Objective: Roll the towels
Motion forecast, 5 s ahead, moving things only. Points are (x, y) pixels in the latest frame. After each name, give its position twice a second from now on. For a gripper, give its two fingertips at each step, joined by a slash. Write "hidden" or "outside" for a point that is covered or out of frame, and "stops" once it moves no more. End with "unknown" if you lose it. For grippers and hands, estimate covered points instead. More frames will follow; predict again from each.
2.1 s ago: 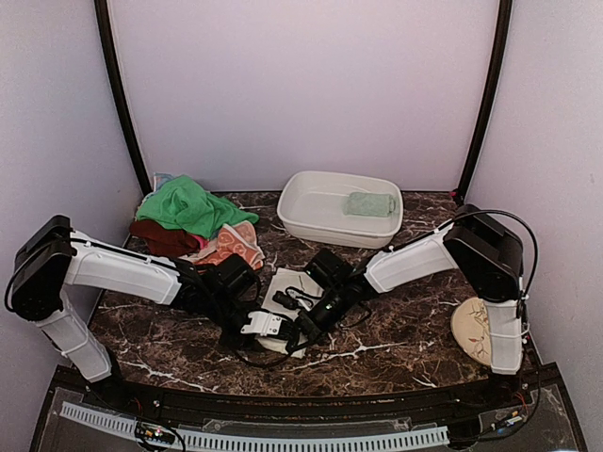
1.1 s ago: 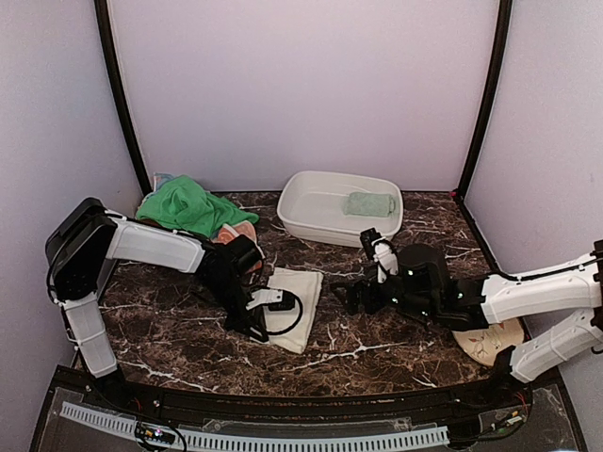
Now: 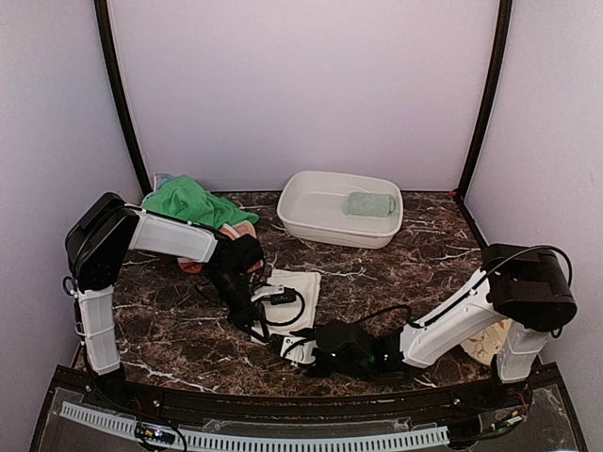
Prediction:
cream white towel: (288, 307) (287, 307) (285, 306) (284, 303) (285, 302) (287, 302) (281, 308) (279, 307) stops
robot's left gripper: (267, 340)/(267, 341) (264, 336)/(263, 344) (253, 303)/(252, 322) (265, 323)/(259, 344) (262, 320)/(256, 340) (264, 321)/(263, 324) (260, 332)/(260, 334) (261, 332)/(260, 334) (262, 332)/(262, 334) (258, 327)/(255, 338) (231, 305)/(230, 326)
robot's right gripper: (288, 348)/(291, 334) (295, 336)/(295, 335) (295, 332)/(295, 332) (287, 330)/(287, 329) (288, 329)/(288, 329) (291, 329)/(297, 324) (331, 286)/(361, 268) (309, 352)/(318, 321) (282, 347)/(280, 328) (280, 331)/(280, 329) (282, 340)/(283, 337)

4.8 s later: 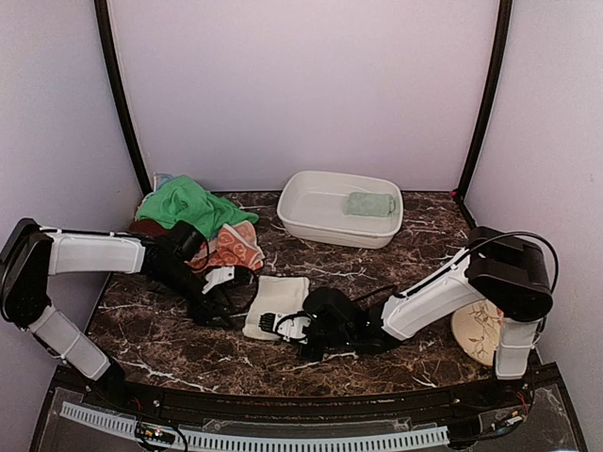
robot's left gripper: (234, 307)/(233, 327) (249, 311)/(245, 331) (267, 315)/(264, 332) (265, 314)/(265, 318) (267, 313)/(267, 316) (269, 313)/(269, 316) (269, 313)/(269, 316) (260, 305)/(261, 316) (231, 286)/(231, 303) (259, 311)/(255, 330) (262, 312)/(261, 317)
robot's right gripper: (282, 340)/(282, 337) (282, 334)/(283, 333) (281, 333)/(282, 332) (281, 331)/(285, 328) (315, 297)/(342, 278) (313, 338)/(328, 298) (287, 331)/(286, 306) (279, 320)/(280, 316) (280, 331)/(281, 328) (275, 322)/(277, 321) (276, 323)/(280, 322)

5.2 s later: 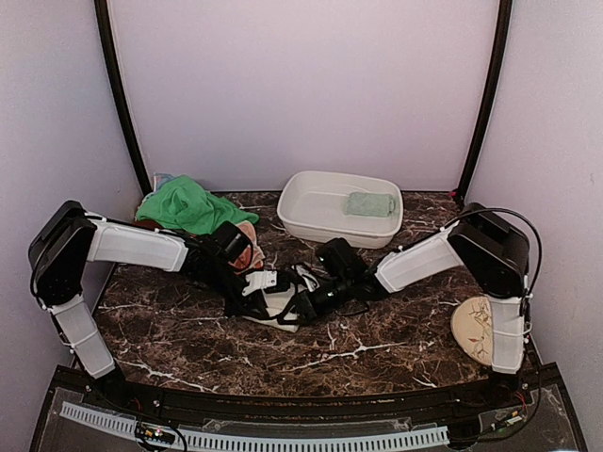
cream white towel: (276, 306) (279, 307) (278, 309) (276, 307) (274, 305) (271, 306) (270, 306) (277, 313) (284, 315) stops
robot's left gripper: (265, 311)/(265, 315) (269, 316)/(269, 320) (268, 319)/(268, 321) (268, 319)/(268, 320) (261, 312)/(262, 319) (235, 288)/(236, 304) (256, 306)/(252, 326) (267, 304)/(267, 315) (278, 312)/(278, 315) stops
robot's right gripper: (280, 323)/(288, 320) (326, 294)/(356, 280) (312, 340)/(330, 301) (282, 344)/(281, 318) (276, 323)/(276, 316) (278, 322)/(280, 316) (276, 317)/(278, 314) (285, 325)/(286, 324) (306, 323)/(325, 311) (356, 280)/(392, 262) (304, 349)/(308, 315)

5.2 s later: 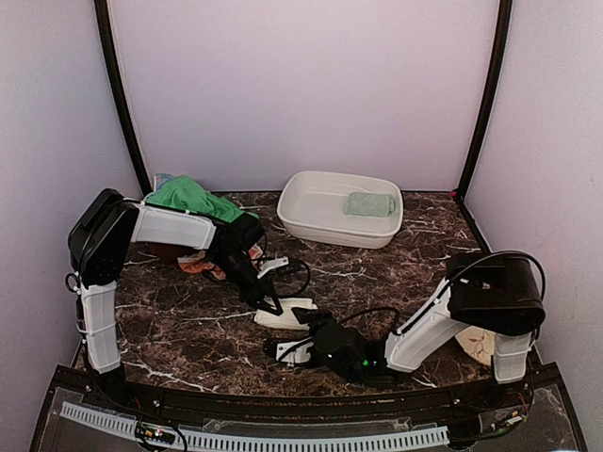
cream white towel: (285, 314) (281, 311) (276, 308) (274, 307) (284, 305) (286, 303) (288, 300) (290, 299) (287, 300) (282, 302) (280, 304)
robot's left gripper: (278, 312)/(279, 313) (261, 300)/(262, 308) (242, 284)/(241, 298) (265, 302)/(261, 322) (275, 297)/(273, 311) (272, 290)/(272, 298) (278, 281)/(280, 288) (283, 279)/(285, 286) (282, 279)/(284, 286) (279, 283)/(281, 290) (278, 285)/(280, 292)
robot's right gripper: (291, 338)/(293, 310) (283, 318)/(284, 310) (286, 320)/(289, 313) (279, 315)/(282, 311) (285, 317)/(290, 310) (290, 314)/(293, 310) (290, 312)/(296, 308) (315, 316)/(337, 299) (284, 315)/(304, 284) (290, 314)/(304, 288) (294, 321)/(308, 286)

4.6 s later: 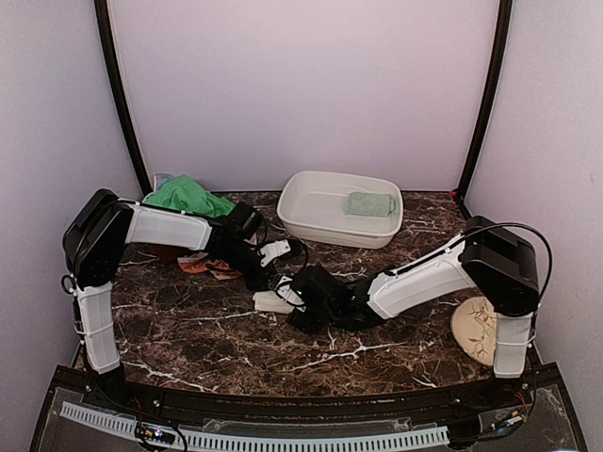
cream white towel: (281, 302) (280, 305) (275, 304) (279, 298) (275, 270) (261, 258) (254, 254) (257, 255) (263, 244) (258, 267) (256, 284)
robot's left gripper: (279, 283)/(281, 290) (278, 286)/(280, 292) (275, 286)/(278, 293) (237, 258)/(245, 268) (240, 240)/(241, 262) (248, 229)/(246, 268) (246, 240)/(238, 271) (245, 252)/(244, 258) (246, 236)/(245, 245) (238, 249)/(236, 258) (236, 277)/(236, 281)
robot's right gripper: (292, 317)/(306, 288) (293, 312)/(307, 279) (283, 320)/(293, 292) (287, 308)/(288, 305) (292, 278)/(295, 272) (273, 270)/(276, 263) (264, 267)/(267, 259) (265, 269)/(268, 261) (280, 249)/(291, 226) (277, 233)/(281, 213) (267, 285)/(258, 273)

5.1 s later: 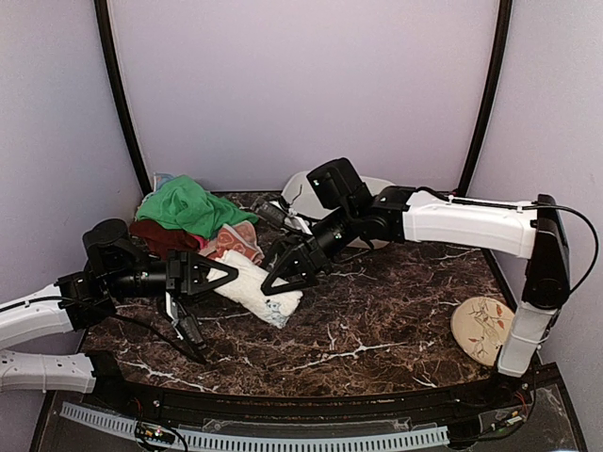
cream white towel: (256, 288) (257, 296) (261, 298) (267, 302) (309, 240) (370, 202) (366, 223) (363, 216) (362, 221) stops
robot's left gripper: (237, 274)/(237, 277) (238, 280)/(239, 283) (244, 283)/(244, 286) (252, 283)/(250, 289) (236, 203)/(227, 240) (212, 212)/(206, 252) (208, 215)/(203, 254) stops
robot's right gripper: (266, 293)/(255, 282) (265, 300)/(256, 292) (263, 306)/(257, 300) (265, 307)/(264, 307) (321, 216)/(323, 214) (377, 182)/(380, 178) (368, 221)/(369, 217) (358, 222)/(362, 212) (360, 228)/(369, 211) (359, 209)/(371, 191) (345, 218)/(346, 218)

